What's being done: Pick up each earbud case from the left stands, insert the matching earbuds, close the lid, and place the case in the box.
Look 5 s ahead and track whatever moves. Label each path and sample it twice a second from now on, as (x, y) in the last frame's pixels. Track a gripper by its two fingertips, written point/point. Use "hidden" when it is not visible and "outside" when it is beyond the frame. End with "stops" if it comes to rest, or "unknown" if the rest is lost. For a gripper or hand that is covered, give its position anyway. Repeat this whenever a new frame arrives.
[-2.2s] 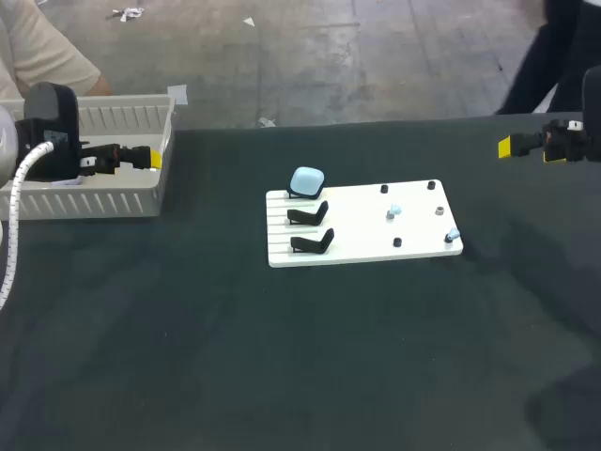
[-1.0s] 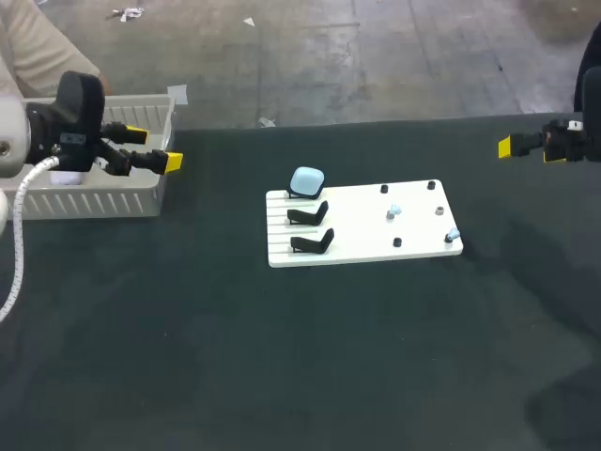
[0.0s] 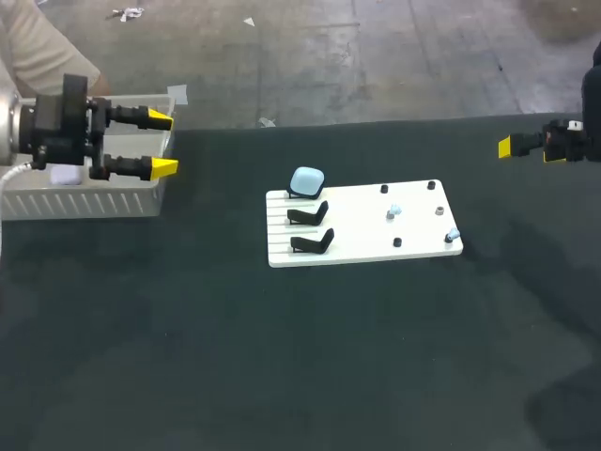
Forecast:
robot's left gripper: (172, 125)/(176, 164) (190, 137)/(193, 176) (232, 147)/(235, 184) (259, 156)/(262, 191) (270, 157)/(273, 191) (271, 156)/(273, 190) (286, 162)/(290, 195) (297, 164)/(302, 196) (303, 167)/(307, 199) (307, 169)/(310, 199) (307, 173)/(310, 197)

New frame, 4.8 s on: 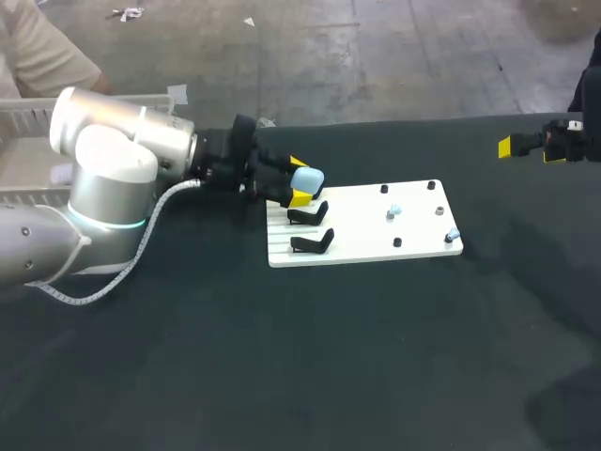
light blue earbud case: (307, 181) (307, 181) (307, 181) (307, 181) (306, 181) (304, 165) (318, 147) (338, 143) (357, 144) (363, 148) (364, 148)
robot's left gripper: (307, 172)/(310, 198) (307, 175)/(310, 195) (308, 179)/(309, 193) (309, 182)/(310, 192) (309, 183)/(310, 191) (304, 166)/(304, 175) (321, 146)/(321, 155) (340, 143)/(340, 153) (359, 145)/(359, 155) (365, 148)/(364, 159) (366, 149)/(365, 160)
robot's right gripper: (503, 153)/(545, 156) (503, 153)/(545, 156) (503, 153)/(545, 156) (503, 153)/(545, 156) (503, 153)/(545, 156) (503, 153)/(545, 156) (481, 158)/(523, 159) (425, 163)/(466, 160) (394, 163)/(434, 159) (381, 163)/(420, 159) (380, 156)/(418, 153)

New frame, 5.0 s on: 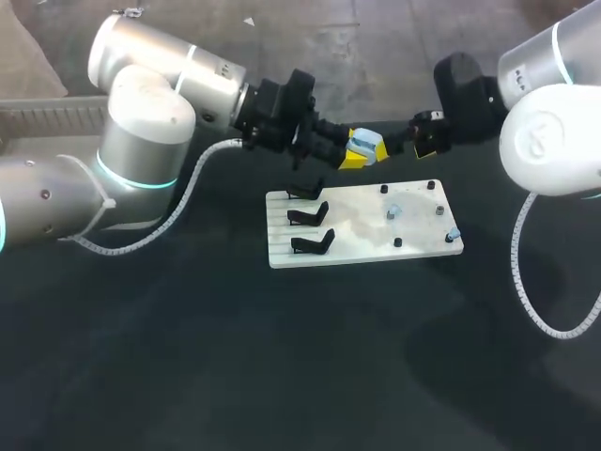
light blue earbud case: (364, 148) (351, 141) (337, 134) (330, 133) (331, 135) (336, 136) stops
robot's left gripper: (366, 149)/(365, 160) (352, 142)/(352, 152) (340, 138)/(341, 148) (334, 137)/(336, 147) (337, 139)/(338, 149) (341, 141)/(343, 151) stops
robot's right gripper: (380, 156)/(418, 153) (393, 147)/(431, 144) (434, 161)/(476, 159) (444, 178)/(491, 172) (444, 190)/(494, 181) (449, 207)/(501, 198) (448, 223)/(501, 214) stops

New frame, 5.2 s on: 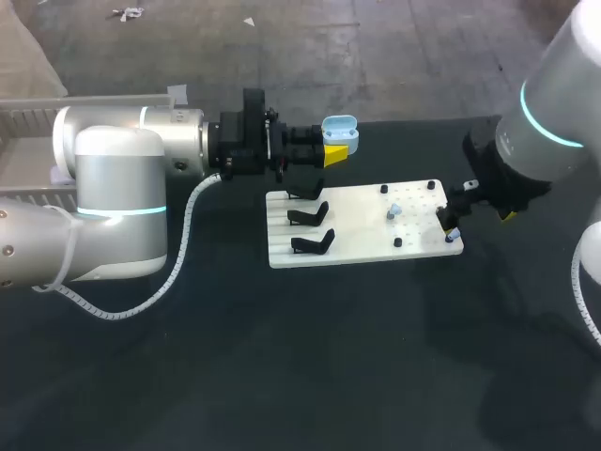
light blue earbud: (454, 234) (454, 234) (454, 234) (454, 234) (454, 234) hidden hidden hidden (437, 190) (432, 186) (422, 178)
robot's right gripper: (449, 230)/(500, 216) (444, 249)/(493, 226) (444, 248)/(475, 235) (447, 244)/(469, 235) (448, 242)/(466, 235) (452, 239)/(460, 235) (447, 224)/(456, 221) (434, 199)/(444, 195) (431, 193)/(441, 188) (429, 189)/(440, 186) (419, 183)/(431, 184)

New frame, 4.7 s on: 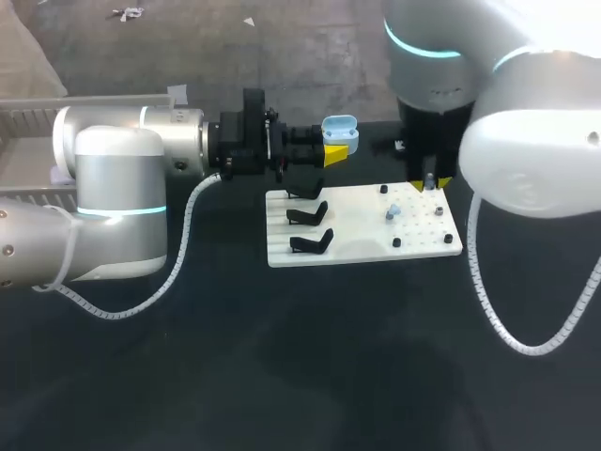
light blue earbud: (429, 183) (417, 175) (407, 168) (381, 136) (361, 127) (345, 124) (344, 127) (345, 127) (345, 129) stops
robot's right gripper: (426, 187)/(438, 185) (413, 176)/(425, 178) (408, 174)/(419, 177) (378, 135)/(389, 137) (357, 121)/(368, 122) (346, 122)/(357, 122) (345, 127)/(355, 127) (346, 126)/(357, 126) (347, 128)/(357, 128) stops

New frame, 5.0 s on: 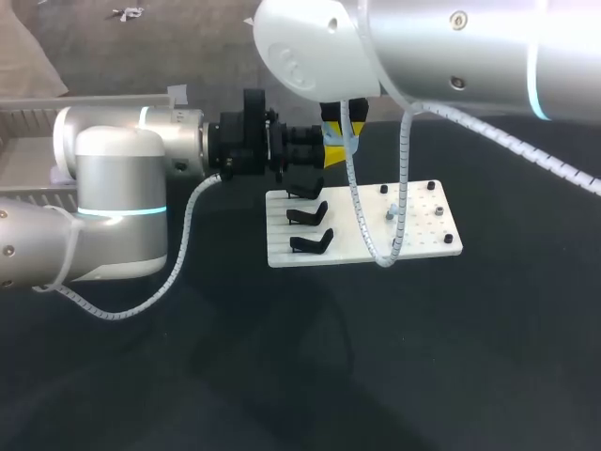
robot's right gripper: (347, 132)/(358, 132) (346, 131)/(356, 132) (340, 130)/(357, 131) (337, 109)/(372, 116) (359, 137)/(424, 153) (377, 143)/(441, 165) (382, 167)/(443, 187) (384, 200)/(440, 216) (373, 208)/(425, 223) (375, 207)/(420, 222) (385, 211)/(412, 221)

